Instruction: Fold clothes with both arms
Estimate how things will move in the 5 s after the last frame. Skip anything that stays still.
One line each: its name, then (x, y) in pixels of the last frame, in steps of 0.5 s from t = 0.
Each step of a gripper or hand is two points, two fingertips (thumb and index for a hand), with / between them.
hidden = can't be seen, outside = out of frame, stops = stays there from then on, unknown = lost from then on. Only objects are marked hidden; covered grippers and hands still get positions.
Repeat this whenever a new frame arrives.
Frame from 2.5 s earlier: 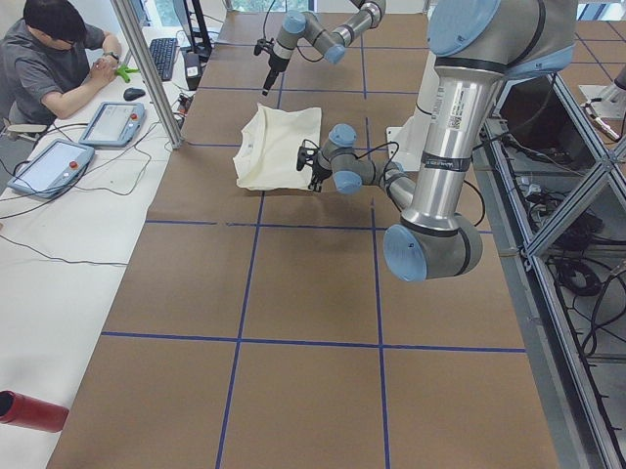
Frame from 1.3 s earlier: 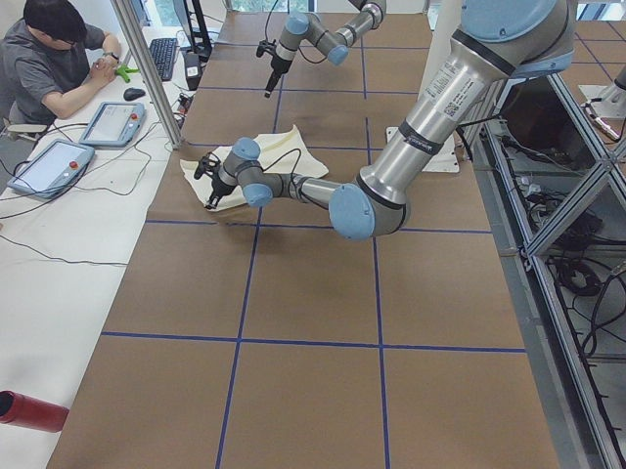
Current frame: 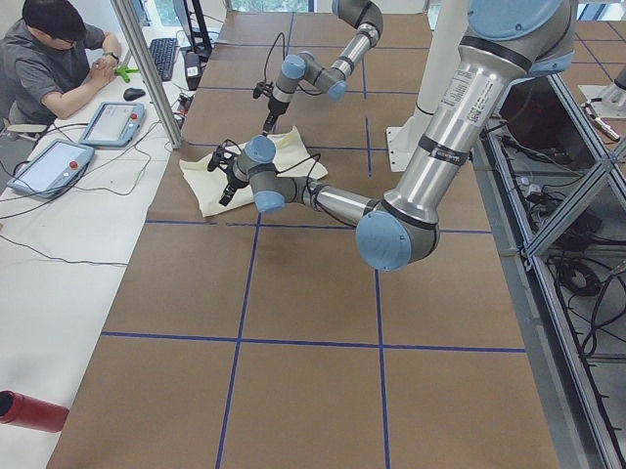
cream-colored shirt: (254, 170) (254, 170) (255, 170) (263, 163) (271, 156) (280, 150) stops
hand on the left: (106, 61)/(115, 63) (106, 61)/(116, 62) (105, 60)/(115, 61) (80, 52)/(89, 47) (55, 43)/(63, 33) (30, 34)/(37, 20) (18, 34)/(28, 17) (14, 34)/(23, 17) (10, 34)/(19, 18) (7, 35)/(14, 19) (13, 35)/(20, 19)
robot's left gripper: (222, 202)/(233, 182) (223, 203)/(233, 183) (223, 203)/(233, 183) (223, 203)/(233, 184) (223, 203)/(233, 183) (223, 202)/(234, 182) (224, 201)/(234, 181) (240, 199)/(250, 179) (268, 185)/(276, 165) (273, 183)/(282, 163) (273, 184)/(282, 164)
robot's right gripper: (266, 137)/(269, 131) (269, 140)/(272, 134) (269, 140)/(272, 135) (270, 138)/(271, 138) (281, 129)/(281, 129) (312, 120)/(312, 120) (315, 121)/(316, 116) (313, 120)/(313, 108) (316, 123)/(315, 111) (326, 128)/(320, 118) (333, 126)/(327, 119)

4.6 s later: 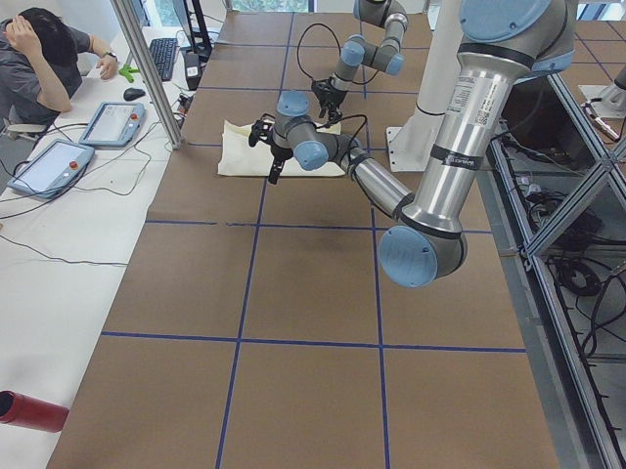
hand on the left: (6, 35)/(13, 20) (15, 35)/(22, 19) (23, 35)/(31, 19) (31, 35)/(39, 19) (33, 34)/(45, 23) (36, 33)/(51, 26) (35, 33)/(49, 26) (32, 33)/(45, 25) (26, 34)/(35, 25) (14, 35)/(22, 25) (29, 34)/(39, 26)
robot's left gripper: (273, 183)/(282, 163) (273, 184)/(282, 164) (274, 184)/(282, 164) (274, 184)/(282, 164) (275, 184)/(283, 164) (275, 184)/(283, 164) (279, 177)/(286, 157) (310, 161)/(308, 139) (325, 161)/(319, 141) (334, 169)/(328, 155) (343, 173)/(337, 159)
robot's right gripper: (327, 128)/(322, 119) (333, 126)/(328, 119) (336, 127)/(332, 121) (336, 125)/(336, 125) (337, 120)/(337, 120) (343, 122)/(342, 116) (336, 117)/(333, 106) (329, 108)/(330, 103) (321, 101)/(324, 97) stops

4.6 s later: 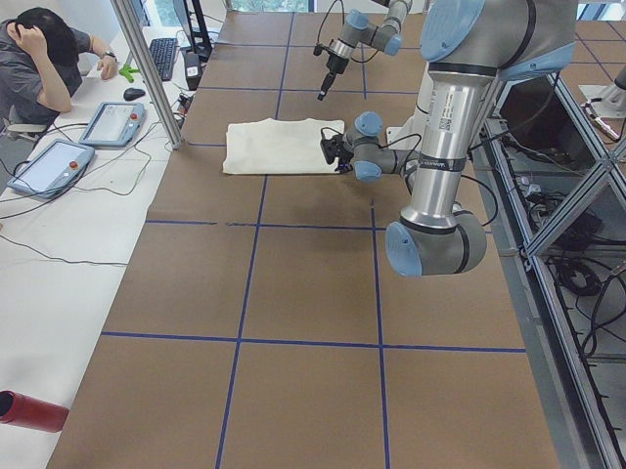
hand on the left: (12, 35)/(20, 25) (33, 34)/(43, 26) (54, 33)/(67, 27) (70, 45)/(79, 44) (83, 58)/(87, 64) (86, 61)/(91, 68) (90, 64)/(95, 72) (93, 67)/(99, 75) stops
hand on the right: (98, 66)/(102, 77) (98, 66)/(102, 77) (98, 66)/(102, 77) (95, 55)/(99, 59) (90, 41)/(94, 37) (85, 31)/(85, 26) (80, 22)/(75, 15) (74, 13)/(66, 5) (71, 12)/(63, 4) (68, 11)/(59, 4) (65, 10)/(56, 3)
robot's left gripper: (336, 170)/(330, 156) (344, 173)/(339, 160) stops
robot's right gripper: (320, 101)/(323, 97) (320, 101)/(323, 97) (320, 101)/(323, 97) (319, 101)/(323, 97) (319, 101)/(322, 97) (319, 101)/(323, 97) (319, 102)/(323, 97) (319, 107)/(326, 103) (331, 118)/(339, 114) (334, 125)/(342, 121) (333, 129)/(342, 124)

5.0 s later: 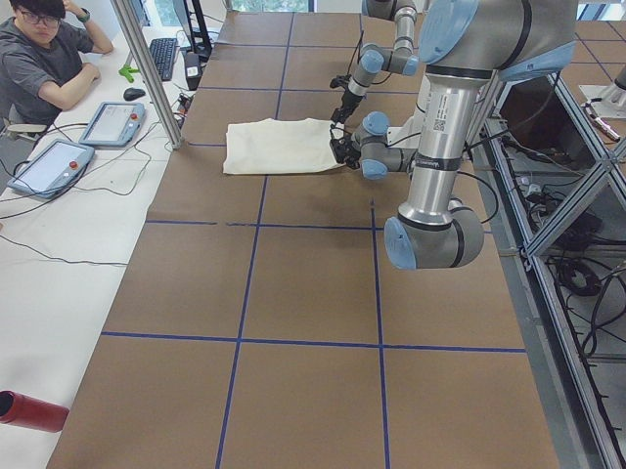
cream-colored shirt: (286, 147) (286, 147) (286, 147) (292, 145) (306, 142) (331, 139) (338, 142) (336, 146) (334, 146) (331, 146) (328, 147)
hand on the right: (65, 10)/(56, 3) (67, 12)/(59, 4) (70, 14)/(62, 5) (68, 15)/(61, 6) (63, 16)/(55, 7) (67, 13)/(59, 5) (75, 15)/(67, 5) (83, 19)/(75, 7) stops
robot's left gripper: (343, 162)/(343, 162) (343, 162)/(343, 162) (343, 162)/(343, 161) (343, 155)/(343, 154) (357, 125)/(356, 124) (369, 109)/(368, 108) (358, 128)/(358, 128) (346, 135)/(346, 134) (331, 142)/(330, 141) (324, 148)/(324, 147) (322, 149)/(322, 148)
robot's right gripper: (333, 129)/(342, 124) (333, 129)/(340, 126) (335, 129)/(336, 128) (335, 126)/(335, 126) (353, 101)/(353, 100) (373, 75)/(374, 75) (363, 94)/(363, 94) (345, 106)/(345, 106) (331, 111)/(331, 111) (320, 116)/(320, 116) (317, 116)/(317, 116)

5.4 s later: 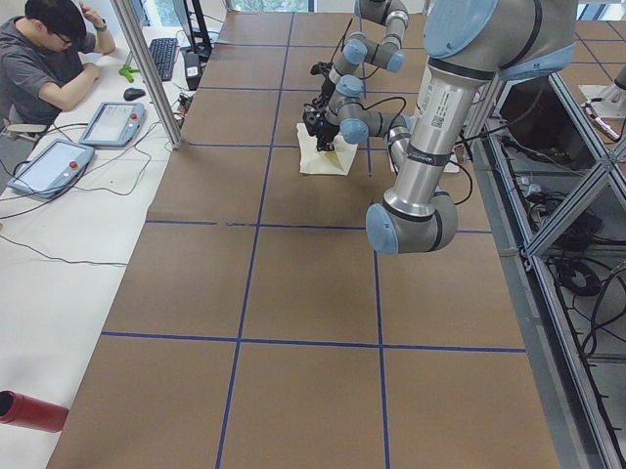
hand on the right: (83, 16)/(78, 4) (81, 16)/(76, 5) (79, 17)/(73, 6) (77, 18)/(71, 8) (75, 15)/(67, 6) (72, 12)/(64, 3) (73, 11)/(65, 2) (80, 13)/(71, 3) (76, 11)/(67, 3) stops
robot's left gripper: (318, 151)/(317, 151) (317, 153)/(316, 152) (318, 154)/(316, 146) (320, 147)/(317, 127) (320, 146)/(317, 126) (321, 145)/(318, 125) (322, 146)/(319, 125) (326, 154)/(325, 132) (330, 156)/(330, 134) (336, 150)/(337, 130) (329, 149)/(330, 136)
robot's right gripper: (315, 116)/(315, 116) (314, 118)/(314, 118) (312, 120)/(317, 117) (324, 125)/(331, 115) (331, 133)/(333, 121) (308, 133)/(312, 119) (278, 122)/(286, 110) (278, 111)/(286, 101) stops

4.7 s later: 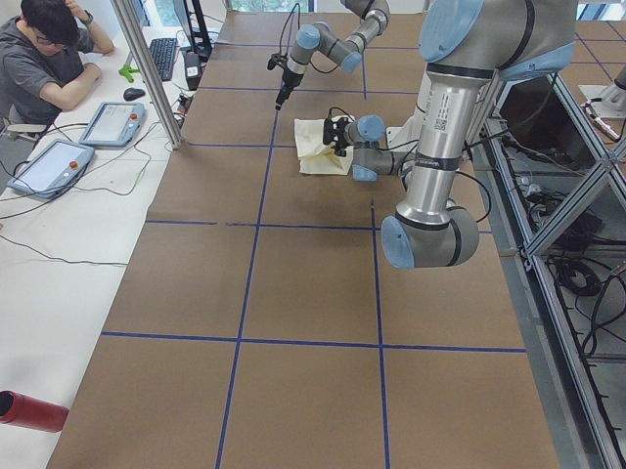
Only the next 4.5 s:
hand on the right: (70, 10)/(62, 2) (74, 11)/(66, 2) (78, 13)/(70, 3) (76, 17)/(68, 8) (74, 18)/(67, 8) (74, 15)/(67, 5) (78, 16)/(71, 6) (83, 20)/(76, 10) (89, 23)/(81, 14) (87, 28)/(81, 20)
robot's left gripper: (333, 147)/(334, 133) (327, 151)/(328, 139) (327, 150)/(327, 149) (328, 161)/(328, 161) (327, 169)/(327, 169) (331, 166)/(332, 148) (336, 166)/(338, 144) (337, 161)/(338, 150) stops

